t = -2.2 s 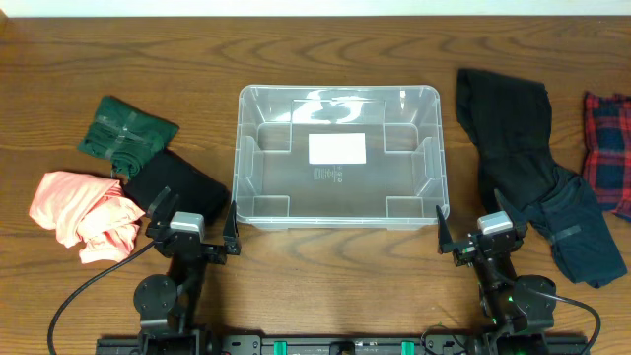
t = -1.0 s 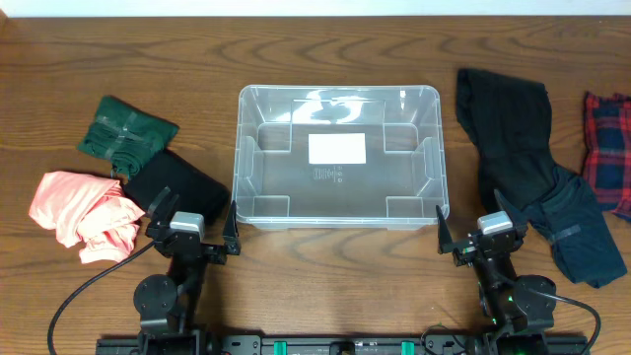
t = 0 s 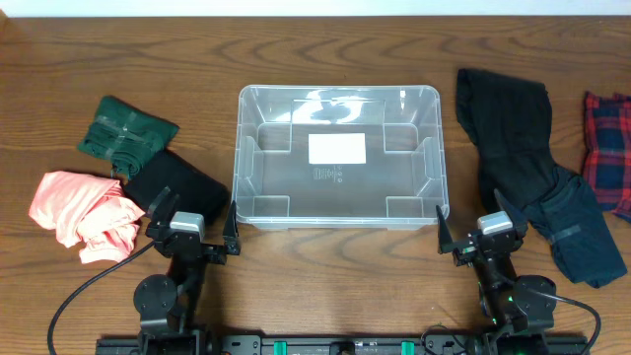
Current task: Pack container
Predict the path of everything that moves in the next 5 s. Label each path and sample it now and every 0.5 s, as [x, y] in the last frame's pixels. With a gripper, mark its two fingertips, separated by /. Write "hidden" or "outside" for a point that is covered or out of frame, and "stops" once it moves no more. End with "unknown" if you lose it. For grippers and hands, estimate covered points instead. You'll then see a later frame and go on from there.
long black garment: [507, 136] [507, 136] [507, 136] [507, 136] [508, 135] [509, 134] [473, 92] [378, 108] [330, 149] [330, 168] [330, 172]
robot's left gripper: [181, 196]/[233, 203] [178, 201]/[230, 203] [152, 189]/[209, 181] [157, 183]/[212, 173] [157, 182]/[212, 172] [157, 182]/[212, 172] [157, 181]/[212, 172] [152, 185]/[208, 175] [111, 208]/[165, 182] stops
robot's right gripper: [438, 206]/[493, 191] [458, 191]/[516, 187] [475, 131]/[537, 130] [474, 123]/[529, 122] [470, 146]/[518, 144] [500, 139]/[503, 139] [492, 94]/[495, 93] [369, 123]/[371, 121] [339, 167]/[340, 165] [338, 147]/[371, 104] [550, 106]/[613, 121]

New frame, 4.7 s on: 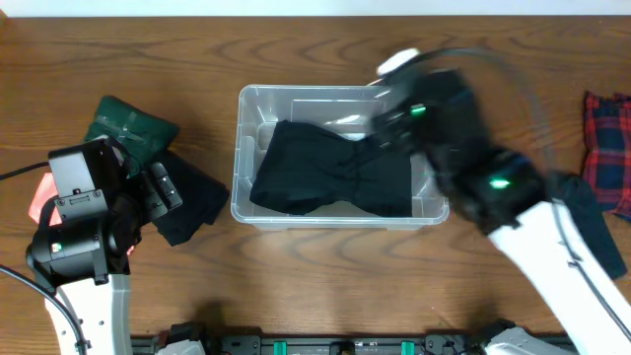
red plaid garment: [613, 156] [613, 156] [613, 156] [613, 156] [561, 81] [436, 56] [338, 111] [333, 127] [331, 139] stops
robot's right gripper: [399, 105]/[458, 79] [589, 120]/outside [585, 148]/outside [614, 162]/[629, 168] [596, 114]/[608, 117] [423, 85]/[434, 78] [353, 143]/[359, 135] [335, 131]/[371, 93] [310, 126]/[322, 116] [306, 140]/[330, 123] [479, 140]/[541, 149]

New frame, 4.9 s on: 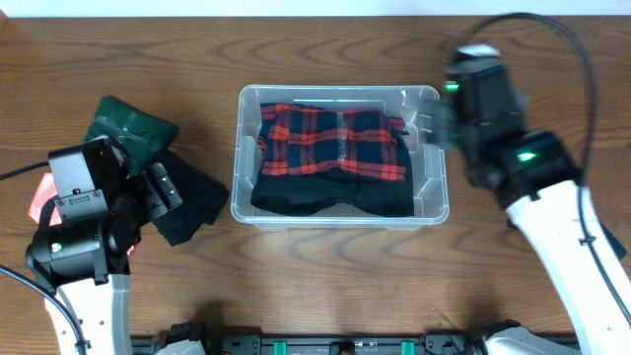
navy blue garment: [566, 226] [566, 226] [566, 226] [566, 225] [566, 224] [508, 123] [399, 163] [396, 163] [391, 161] [383, 159] [378, 162]
robot's right gripper: [441, 114]/[503, 111] [531, 192]/[575, 225] [531, 204]/[572, 234] [547, 216]/[563, 227] [548, 216]/[550, 217] [479, 109]/[484, 108] [382, 152]/[388, 148] [378, 133]/[388, 121] [385, 170]/[386, 168] [350, 119]/[354, 112] [334, 146]/[337, 141]

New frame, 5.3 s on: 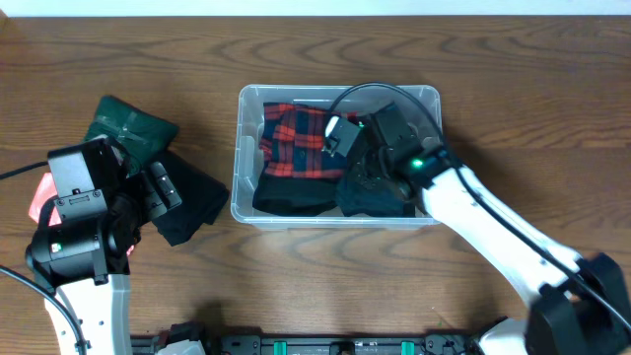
navy blue garment: [381, 166] [380, 165] [386, 168] [393, 168] stops
pink garment: [88, 213] [88, 213] [88, 213] [88, 213] [88, 213] [88, 213] [88, 213] [88, 213] [90, 213] [89, 209] [92, 173]
robot's left gripper: [109, 208]/[164, 181] [109, 207]/[164, 181] [109, 208]/[164, 181] [109, 208]/[164, 181] [109, 208]/[164, 181] [109, 208]/[164, 181] [92, 215]/[143, 183] [45, 255]/[73, 208] [74, 242]/[97, 201] [91, 227]/[100, 211] [71, 175]/[73, 172]
robot's right gripper: [351, 160]/[357, 150] [347, 142]/[356, 128] [364, 184]/[367, 179] [370, 173]/[374, 167] [378, 150]/[386, 142] [376, 155]/[386, 148] [444, 119]/[503, 106] [470, 127]/[528, 125] stops

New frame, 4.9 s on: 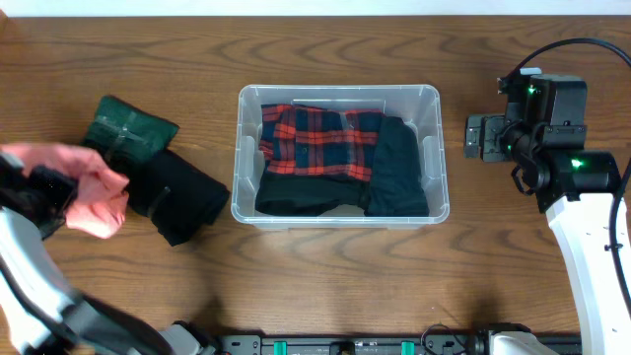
pink garment: [75, 184] [207, 121] [367, 136] [403, 152] [401, 156] stops
small folded black garment: [176, 195] [176, 195] [176, 195] [176, 195] [176, 195] [176, 195] [176, 195] [178, 196] [208, 185] [277, 156] [323, 152]
robot's left gripper: [70, 187]/[71, 184] [228, 117]/[231, 116] [381, 140]/[383, 140] [392, 163]/[395, 163] [308, 126]/[354, 133] [104, 187]/[150, 154] [125, 221]/[159, 187] [152, 216]/[179, 188] [164, 201]/[166, 199] [226, 137]/[229, 137] [322, 154]/[324, 155]
robot's right gripper: [470, 126]/[528, 124] [479, 124]/[539, 125] [483, 126]/[543, 129] stops

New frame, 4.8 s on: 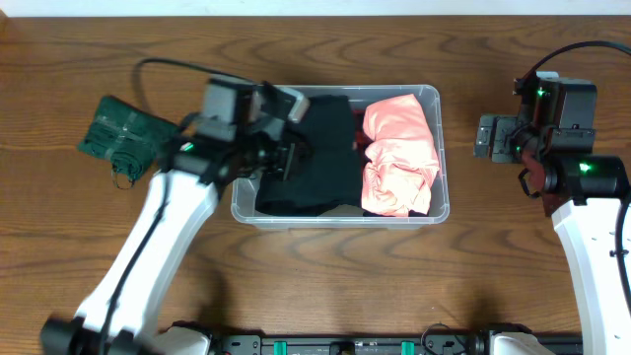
small folded black garment: [318, 151] [329, 154] [333, 155] stops
dark green garment: [127, 135] [127, 135] [127, 135] [129, 136] [135, 132] [136, 118] [132, 98] [240, 126] [262, 138] [262, 142] [271, 143]
robot's left gripper: [305, 148]/[308, 149] [307, 156]/[341, 173] [114, 122]/[174, 111] [65, 168]/[98, 134] [106, 160]/[130, 131] [131, 144]/[132, 142] [114, 105]/[115, 104] [242, 136]/[243, 137] [248, 164]/[249, 164] [246, 143]/[247, 144] [265, 148]/[267, 149]

